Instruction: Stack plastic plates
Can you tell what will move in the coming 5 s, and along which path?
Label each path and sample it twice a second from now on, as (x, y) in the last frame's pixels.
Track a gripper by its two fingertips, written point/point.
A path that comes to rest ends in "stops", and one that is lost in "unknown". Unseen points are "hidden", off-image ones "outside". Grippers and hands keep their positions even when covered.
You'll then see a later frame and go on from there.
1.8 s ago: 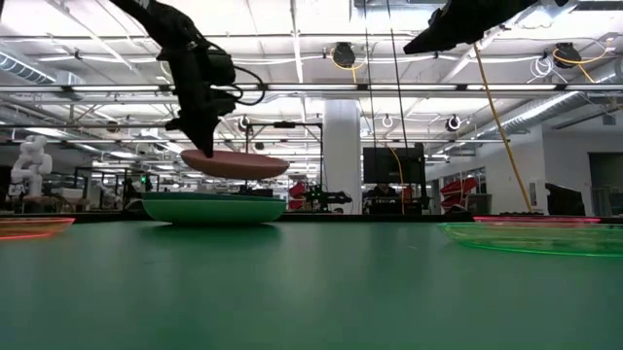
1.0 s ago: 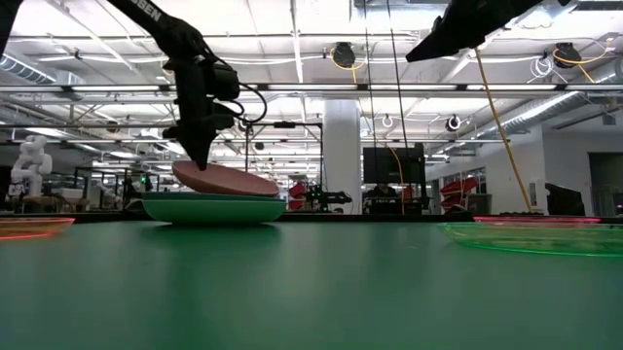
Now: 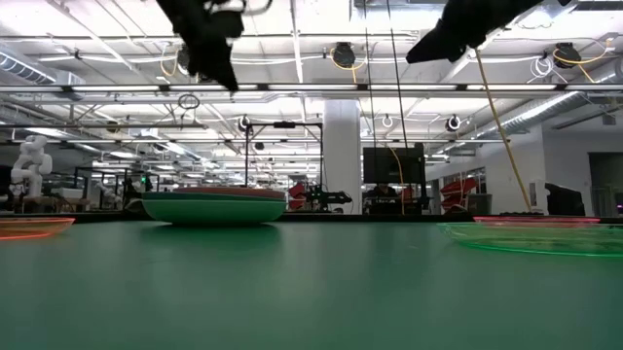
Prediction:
translucent pink plate: (536, 223) (536, 223) (536, 223) (536, 223) (536, 223) (539, 223) (536, 222) (513, 222) (504, 217) (452, 194) (412, 169)
robot's left gripper: (236, 91)/(237, 90) (251, 69)/(250, 66) outside outside outside (176, 4)/(172, 0) stops
robot's right gripper: (407, 53)/(405, 57) (404, 85)/(405, 91) (400, 146)/(404, 148) (489, 180)/(495, 178) (467, 193)/(473, 191) (482, 222)/(488, 218) (482, 223)/(486, 220) (481, 222)/(482, 222) (484, 219)/(484, 219) (430, 178)/(430, 178) (399, 153)/(399, 153)

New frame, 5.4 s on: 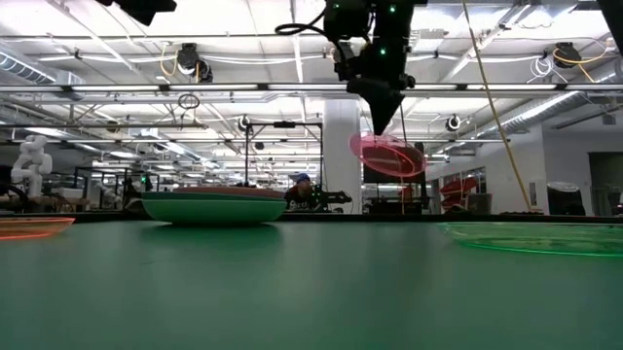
translucent pink plate: (387, 155) (354, 151) (321, 147) (291, 153) (263, 165) (236, 177) (229, 176) hidden hidden hidden hidden
robot's left gripper: (174, 7)/(170, 3) (174, 6)/(171, 3) (176, 4)/(172, 1) (176, 4)/(172, 1) (174, 6)/(171, 3) (169, 4)/(165, 1) (167, 2)/outside (168, 2)/outside (163, 43)/(161, 39) (159, 69)/(160, 65) (57, 159)/(55, 158)
robot's right gripper: (378, 137)/(378, 137) (349, 138)/(349, 138) (321, 139)/(321, 139) (289, 126)/(289, 126) (269, 139)/(269, 139) (266, 169)/(266, 169) (257, 166)/(257, 166) (268, 167)/(265, 162) (306, 128)/(306, 127) (330, 90)/(330, 89) (361, 70)/(361, 69)

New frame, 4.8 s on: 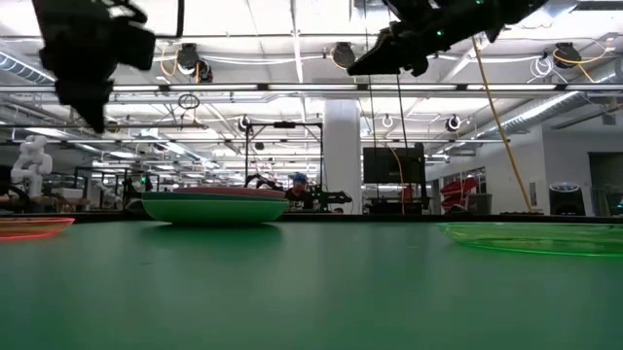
robot's left gripper: (101, 133)/(101, 130) (49, 162)/(45, 161) (55, 172)/(50, 170) (47, 186)/(41, 186) (64, 199)/(45, 201) (57, 210)/(38, 215) (64, 212)/(47, 216) (69, 215)/(52, 217) (66, 216)/(46, 217) (68, 221)/(47, 224) (71, 221)/(55, 224)
robot's right gripper: (347, 69)/(347, 69) (366, 79)/(366, 79) (372, 91)/(372, 91) stops

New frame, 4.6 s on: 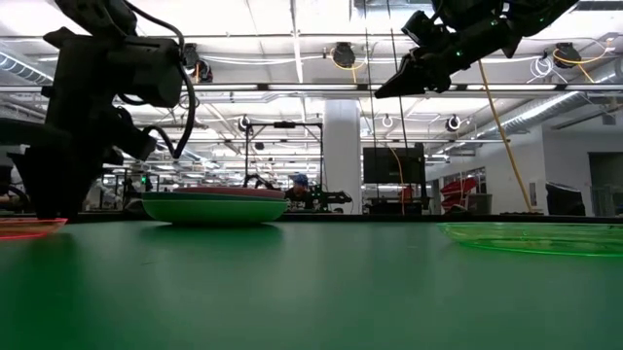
translucent orange plate: (14, 227) (33, 229) (49, 230) stops
robot's left gripper: (67, 221)/(47, 224) (87, 222)/(78, 225) (112, 202)/(96, 201) (111, 215)/(95, 213) (108, 216)/(90, 214) (98, 227)/(80, 225) (95, 227)/(83, 225) (93, 227)/(85, 226) (90, 226)/(86, 226) (94, 213)/(90, 212) (90, 199)/(89, 199)

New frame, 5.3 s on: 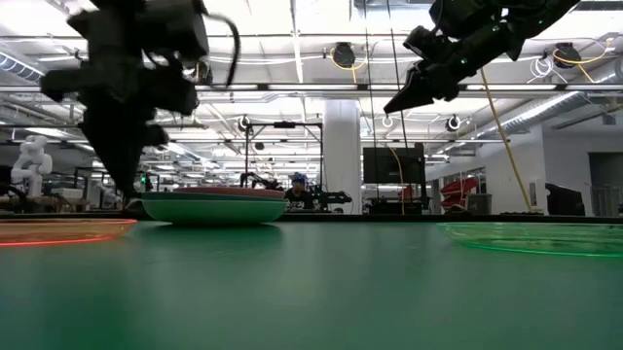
translucent orange plate: (54, 231) (54, 231) (54, 231) (54, 231) (55, 231) (64, 230) (68, 230) (72, 225) (77, 216) (83, 208) (135, 188)
robot's left gripper: (124, 190)/(124, 190) (114, 200)/(114, 200) (105, 204)/(97, 203) (102, 229)/(90, 230) (96, 230)/(88, 231) (100, 225)/(97, 225) (94, 225)/(94, 225) (94, 225)/(94, 225) (96, 209)/(96, 209) (114, 182)/(114, 182) (143, 152)/(143, 152)
robot's right gripper: (383, 109)/(383, 109) (382, 107)/(382, 107) (376, 96)/(376, 96) stops

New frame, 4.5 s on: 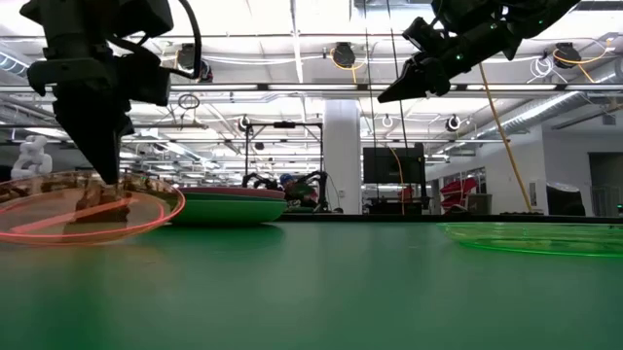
translucent orange plate: (83, 208) (135, 188) (188, 168) (224, 166) (232, 175) (234, 180) hidden hidden hidden hidden hidden
robot's left gripper: (114, 182)/(114, 182) (143, 152)/(143, 152) (195, 119)/(195, 119) (207, 147)/(207, 147) (215, 158)/(216, 158) (215, 158)/(219, 158) (212, 160)/(216, 160) (212, 160)/(216, 159) (232, 161)/(235, 161) (231, 193)/(234, 194) (232, 199)/(235, 200)
robot's right gripper: (377, 98)/(377, 98) (377, 98)/(377, 98) (377, 98)/(377, 98) (379, 102)/(379, 102) (380, 105)/(380, 105) (381, 105)/(381, 105) (381, 105)/(381, 105) (381, 105)/(381, 105) (380, 105)/(380, 105) (385, 112)/(385, 112) (387, 114)/(387, 114)

